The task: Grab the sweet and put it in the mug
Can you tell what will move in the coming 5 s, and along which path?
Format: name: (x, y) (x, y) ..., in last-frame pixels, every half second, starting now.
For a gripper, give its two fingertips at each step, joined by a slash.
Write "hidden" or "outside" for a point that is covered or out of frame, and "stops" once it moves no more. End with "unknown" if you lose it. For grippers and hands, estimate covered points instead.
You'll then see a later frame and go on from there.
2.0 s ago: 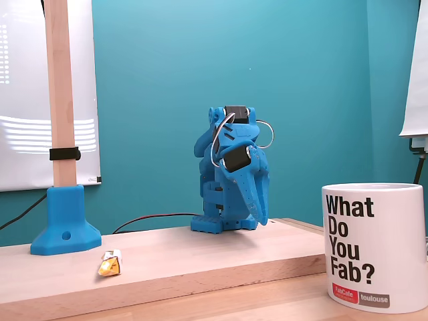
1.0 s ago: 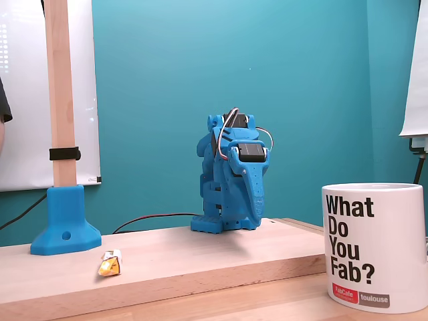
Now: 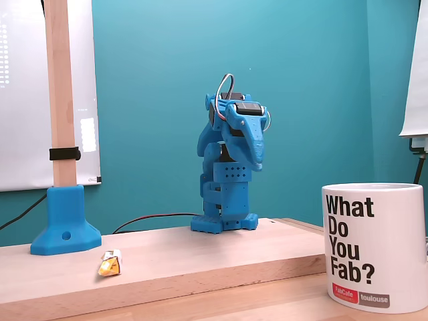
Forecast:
gripper: (257, 167)/(258, 166) (198, 138)/(198, 136) (152, 134)/(152, 133) (134, 113)/(134, 112) (133, 67)/(133, 66) (136, 54)/(136, 53) (120, 105)/(120, 103) (95, 109)/(95, 107) (59, 112)/(58, 110) (80, 138)/(79, 137) (114, 195)/(113, 194)

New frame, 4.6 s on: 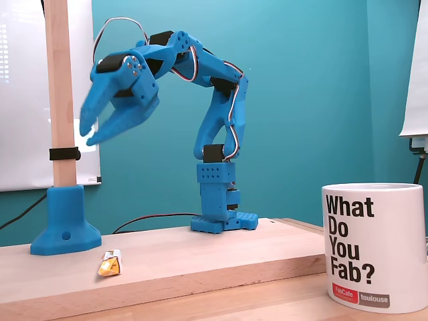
gripper: (89, 144)/(88, 143) (118, 199)/(117, 199) (123, 215)/(121, 215) (99, 230)/(98, 230) (98, 230)/(97, 230) (95, 230)/(95, 230) (100, 230)/(99, 231) (102, 232)/(101, 232) (103, 232)/(101, 232) (103, 232)/(101, 232) (91, 237)/(78, 236)

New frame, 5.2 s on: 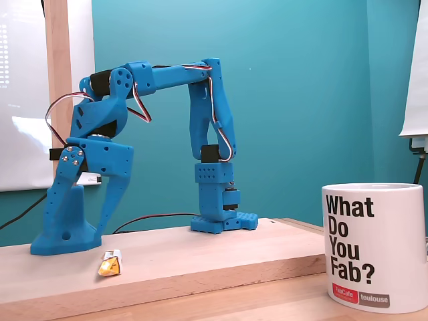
gripper: (92, 242)/(63, 241) (109, 240)/(70, 242) (98, 234)/(58, 234) (86, 236)/(44, 236) (92, 252)/(50, 254) (95, 231)/(53, 233) (122, 238)/(83, 247) (123, 245)/(84, 255) (124, 252)/(85, 263) (114, 251)/(76, 260) (119, 254)/(97, 260)

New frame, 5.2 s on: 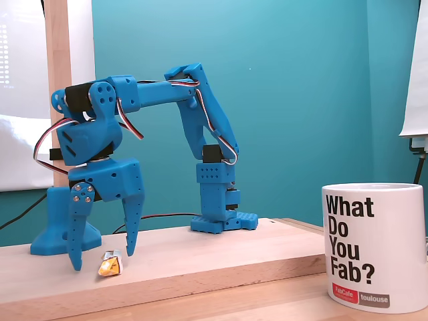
white and yellow wrapped sweet: (110, 263) (112, 263) (114, 263) (117, 262) (121, 261) (121, 261) (116, 230) (112, 199) (172, 188) (249, 152) (306, 145)
gripper: (126, 261)/(95, 271) (126, 260)/(109, 266) (126, 260)/(114, 264) (126, 259)/(119, 261) (126, 259)/(119, 261) (126, 259)/(119, 261) (115, 236)/(108, 237) (116, 202)/(108, 202) (171, 200)/(165, 200) (242, 158)/(239, 156) (307, 152)/(307, 150)

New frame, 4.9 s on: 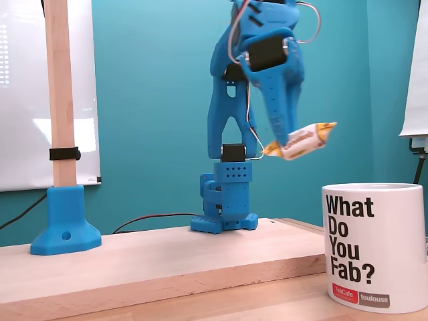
white and yellow wrapped sweet: (300, 141) (332, 161) (348, 163) (353, 152) (353, 152) (353, 152) hidden hidden hidden hidden hidden
gripper: (292, 152)/(291, 150) (336, 166)/(338, 165) (332, 177)/(333, 176) (340, 163)/(342, 161) (340, 163)/(342, 161) (340, 163)/(342, 161) (341, 164)/(350, 157) (343, 152)/(352, 141) (350, 88)/(357, 61) outside outside

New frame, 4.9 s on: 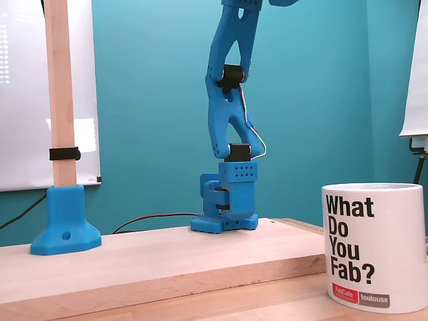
gripper: outside outside outside outside (316, 70)/(317, 42) (290, 172)/(293, 168) (278, 192)/(281, 194) (278, 191)/(281, 193) (281, 179)/(284, 176) (263, 203)/(264, 205) (276, 231)/(277, 230)

